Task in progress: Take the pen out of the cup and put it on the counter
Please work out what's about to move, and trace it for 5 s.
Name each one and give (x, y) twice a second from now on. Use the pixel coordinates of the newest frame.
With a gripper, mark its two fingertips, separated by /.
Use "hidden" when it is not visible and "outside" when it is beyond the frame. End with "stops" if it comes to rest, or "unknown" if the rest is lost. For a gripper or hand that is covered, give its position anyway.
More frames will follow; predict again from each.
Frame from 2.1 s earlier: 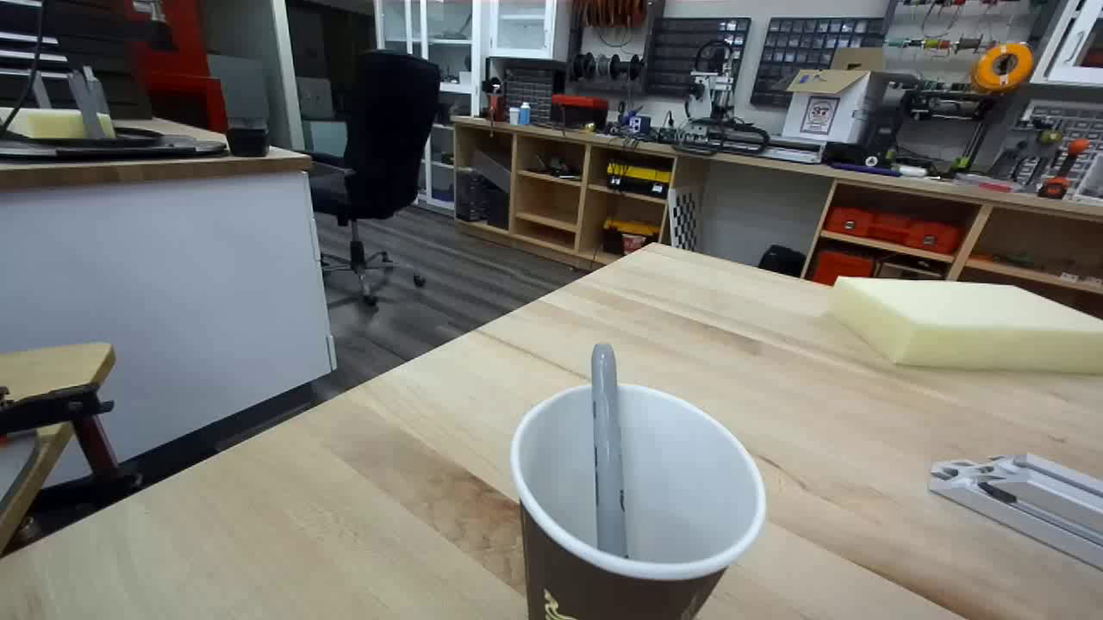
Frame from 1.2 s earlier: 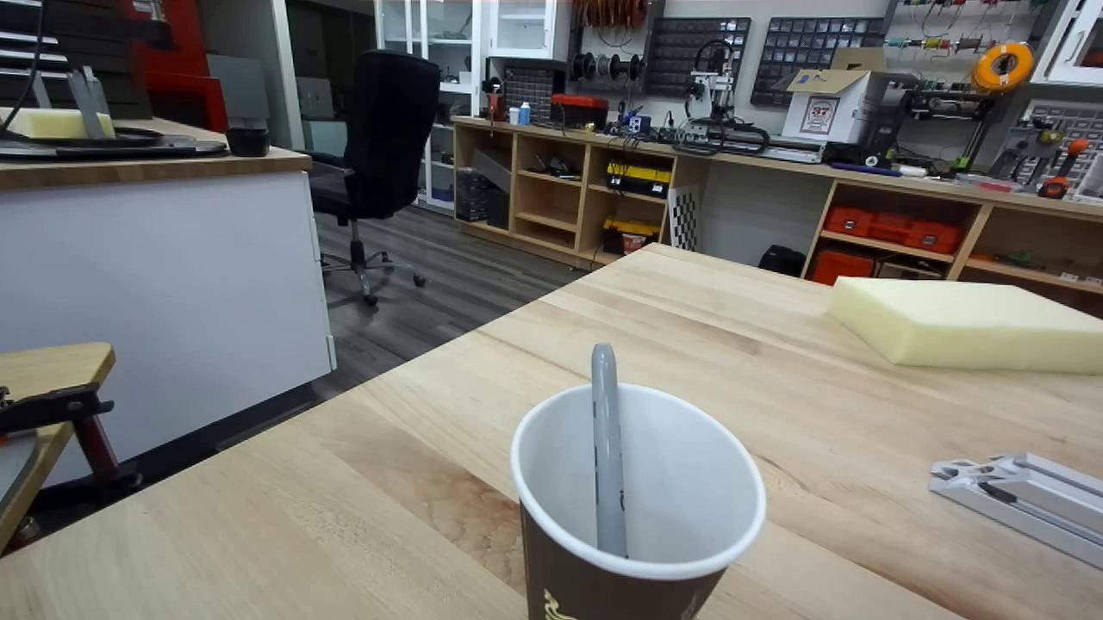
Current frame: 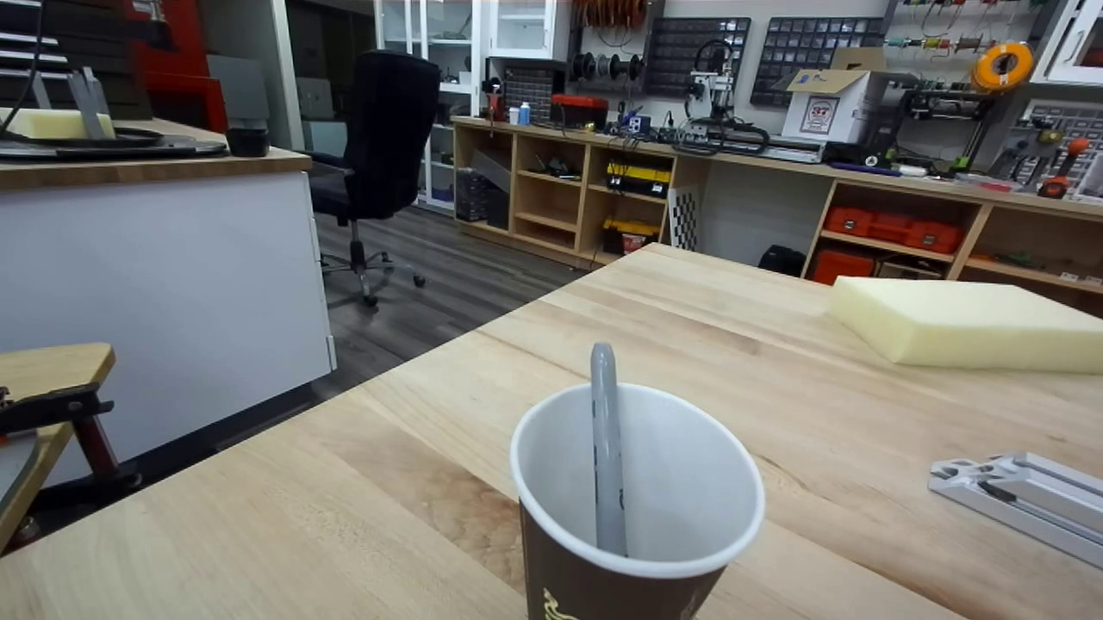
black Robotiq two-finger gripper: outside (504, 148)/(472, 126) (532, 278)/(494, 207) (594, 335)/(530, 243) (621, 360)/(551, 272) (622, 347)/(560, 273) (622, 287)/(555, 223) (657, 214)/(569, 172) (692, 343)/(598, 254) (693, 448)/(622, 352) (669, 461)/(627, 387)

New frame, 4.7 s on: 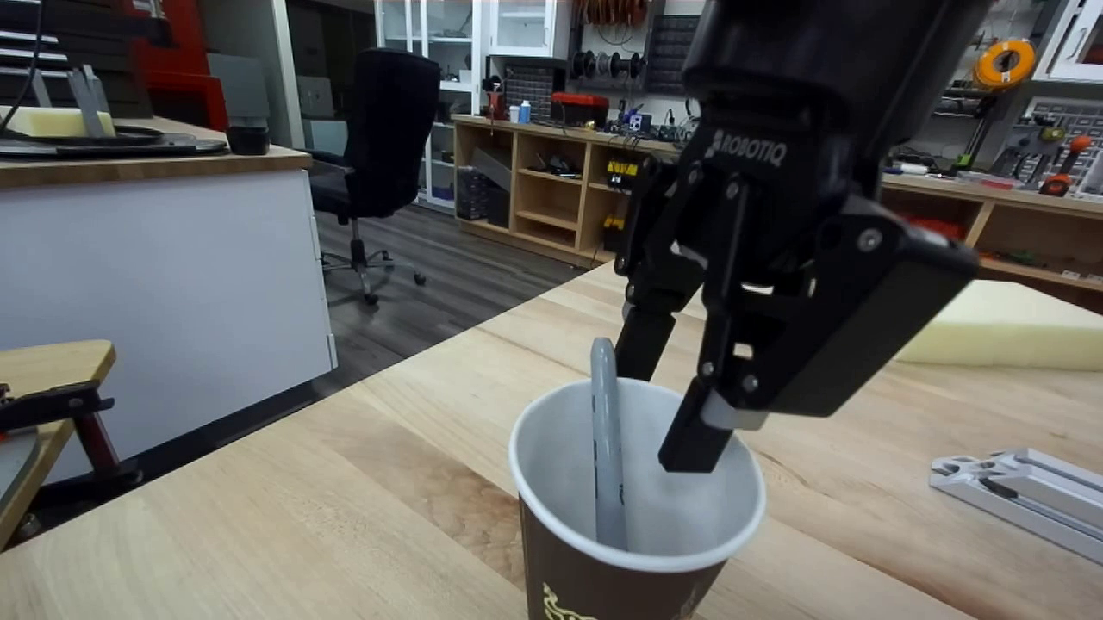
gray Sharpie marker with black cap: (608, 487) (607, 489) (607, 490) (607, 491) (607, 493) (621, 516) (615, 522) (620, 525) (620, 525) (627, 525) (634, 525)
brown paper cup with white interior: (632, 525) (631, 527) (631, 528) (631, 529) (631, 530) (611, 543) stops
black Robotiq two-finger gripper: (684, 468)/(627, 382) (662, 457)/(627, 389) (631, 445)/(604, 384) (600, 434)/(578, 379) (569, 422)/(553, 374) (570, 394)/(556, 363) (574, 391)/(558, 346) (621, 435)/(571, 336) (674, 479)/(607, 370) (666, 462)/(623, 398) (658, 446)/(639, 425)

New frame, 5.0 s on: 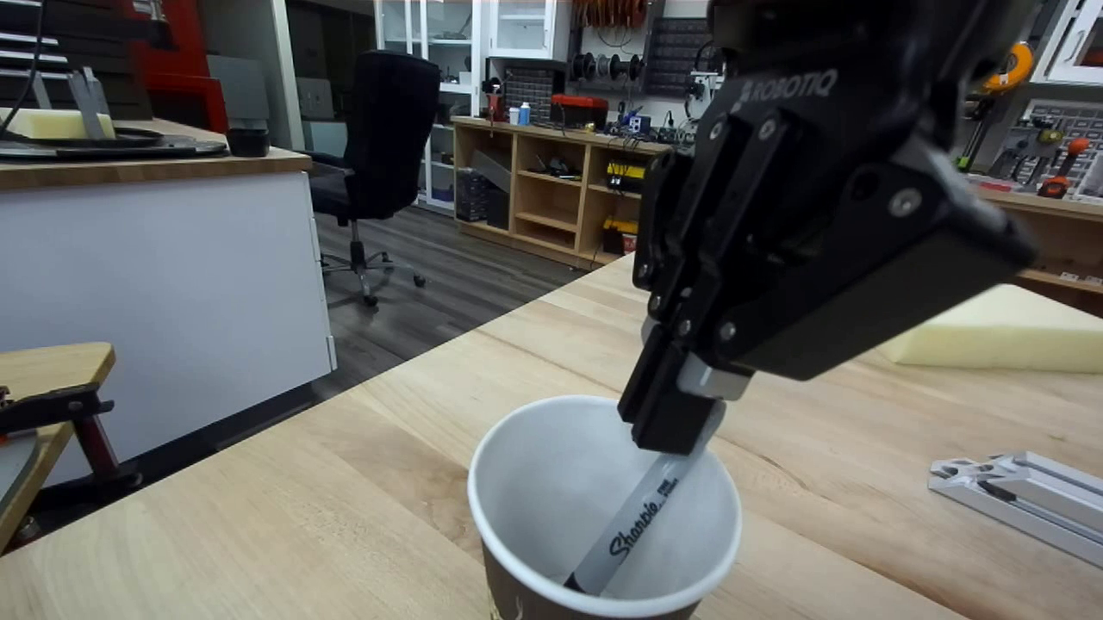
gray Sharpie marker with black cap: (634, 525) (620, 522) (641, 544) (649, 553) (637, 529) (597, 456) (557, 383) (560, 299) (565, 251) (578, 196) (562, 193)
brown paper cup with white interior: (603, 546) (596, 548) (596, 548) (593, 553) (583, 556) (563, 556) (544, 556) (517, 555) (500, 559) stops
black Robotiq two-finger gripper: (658, 446)/(639, 425) (738, 495)/(659, 396) (750, 508)/(689, 441) (742, 498)/(701, 455) (724, 455)/(696, 429) (690, 360)/(666, 344) (656, 266)/(635, 259) (644, 176)/(626, 176) (635, 127)/(618, 134) (631, 84)/(616, 93) (603, 96)/(589, 100)

